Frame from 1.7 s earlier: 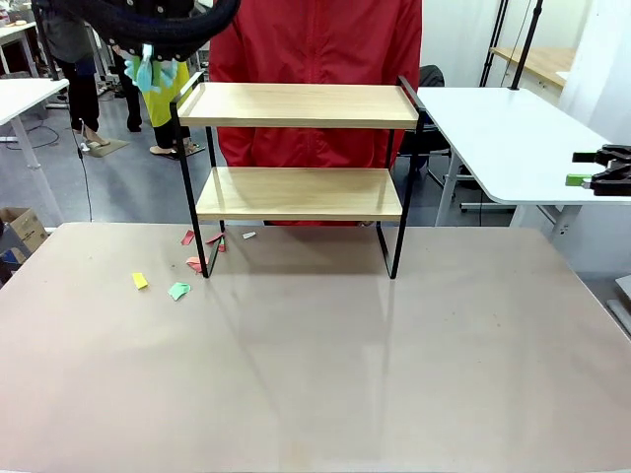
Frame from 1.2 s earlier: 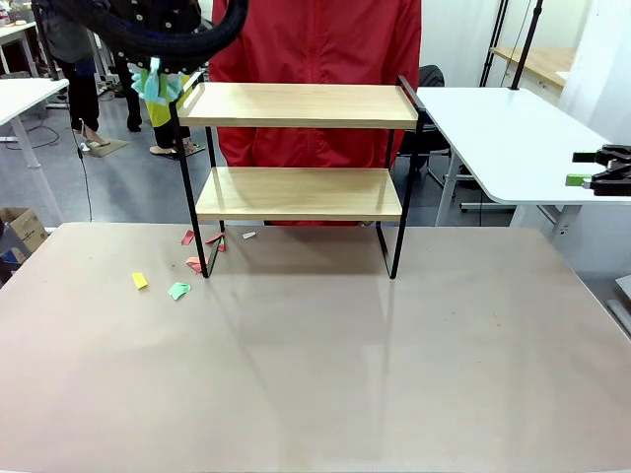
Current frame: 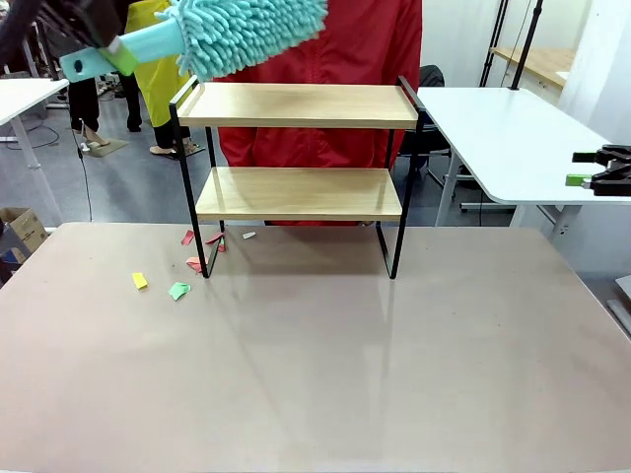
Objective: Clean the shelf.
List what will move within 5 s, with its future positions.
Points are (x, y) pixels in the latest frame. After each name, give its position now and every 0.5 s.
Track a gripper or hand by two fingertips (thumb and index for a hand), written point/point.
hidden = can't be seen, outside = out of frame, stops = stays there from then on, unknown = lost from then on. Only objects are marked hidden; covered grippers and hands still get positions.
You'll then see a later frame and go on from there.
turquoise microfiber duster: (215, 34) (252, 61) (260, 154) (221, 252) (144, 292) (130, 300) (141, 295) (189, 271) (236, 260) (269, 263) (275, 266)
robot's left gripper: (126, 69)/(120, 67) (117, 70)/(115, 65) (114, 124)/(117, 118) (43, 201)/(51, 196) outside/(1, 199) outside/(5, 198) outside/(6, 199) (21, 190)/(29, 185) (87, 219)/(93, 213) (128, 240)/(133, 234) (132, 248)/(137, 241)
robot's right gripper: (574, 159)/(569, 179) (574, 159)/(569, 179) (574, 159)/(569, 179) (574, 159)/(569, 179) (574, 159)/(569, 179) (574, 159)/(569, 179) (574, 159)/(569, 179) (562, 138)/(557, 159) (535, 102)/(544, 119) (485, 131)/(514, 142) (475, 139)/(503, 152)

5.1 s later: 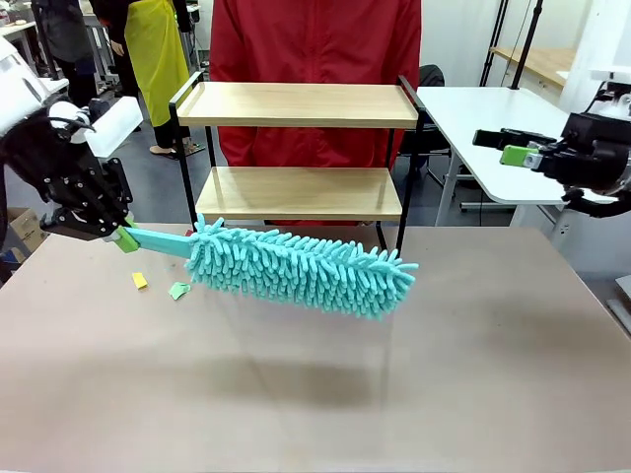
turquoise microfiber duster: (275, 266) (293, 252) (299, 238) stops
robot's left gripper: (133, 248)/(137, 242) (154, 254)/(158, 248) (162, 250)/(165, 245) stops
robot's right gripper: (476, 139)/(504, 152) (486, 121)/(505, 143) (442, 128)/(456, 153) (408, 159)/(421, 187) (382, 186)/(393, 214) (377, 207)/(388, 236) (377, 223)/(388, 251) (369, 230)/(381, 257) (361, 235)/(363, 241) stops

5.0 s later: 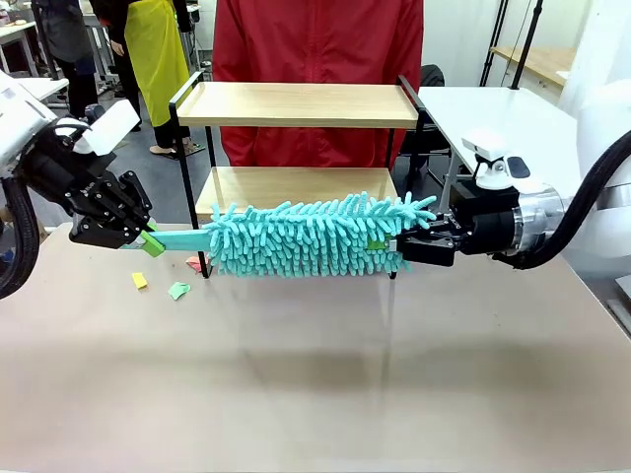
turquoise microfiber duster: (294, 237) (293, 238) (291, 239) (291, 239) (292, 234) (321, 188) (433, 59) (518, 17) (550, 63) (558, 129) (554, 142)
robot's left gripper: (160, 251)/(164, 245) (146, 263)/(169, 227) (144, 231)/(165, 192) (58, 182)/(82, 136) outside/(20, 142) (3, 193)/(29, 145) stops
robot's right gripper: (361, 237)/(363, 242) (362, 237)/(364, 242) (362, 238)/(364, 243) (362, 238)/(364, 244) (362, 238)/(364, 244) (391, 189)/(393, 194) (490, 62)/(493, 64) (592, 18)/(590, 17) (614, 81)/(607, 80) (593, 136)/(586, 135) (585, 149)/(578, 149)

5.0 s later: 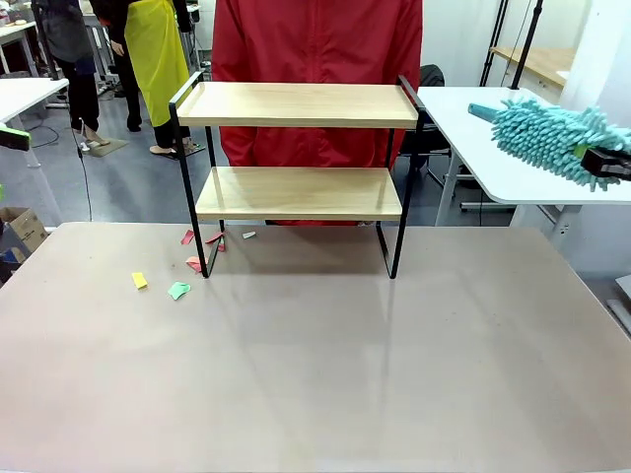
turquoise microfiber duster: (554, 142) (554, 144) (554, 144) (554, 144) (555, 142) (555, 141) (552, 142) (555, 140) (558, 139) (537, 155) hidden
person's hand: outside outside outside (513, 103)/(490, 147) (510, 104)/(490, 140) (507, 104)/(490, 132) (504, 105)/(488, 133) (507, 104)/(491, 133) (511, 103)/(495, 132) (484, 132)/(471, 153) outside
robot's right gripper: (585, 149)/(578, 149) (584, 150)/(577, 150) (584, 150)/(577, 150) (584, 150)/(577, 150) (584, 150)/(577, 149) (593, 147)/(574, 146) outside/(621, 77) outside outside outside outside

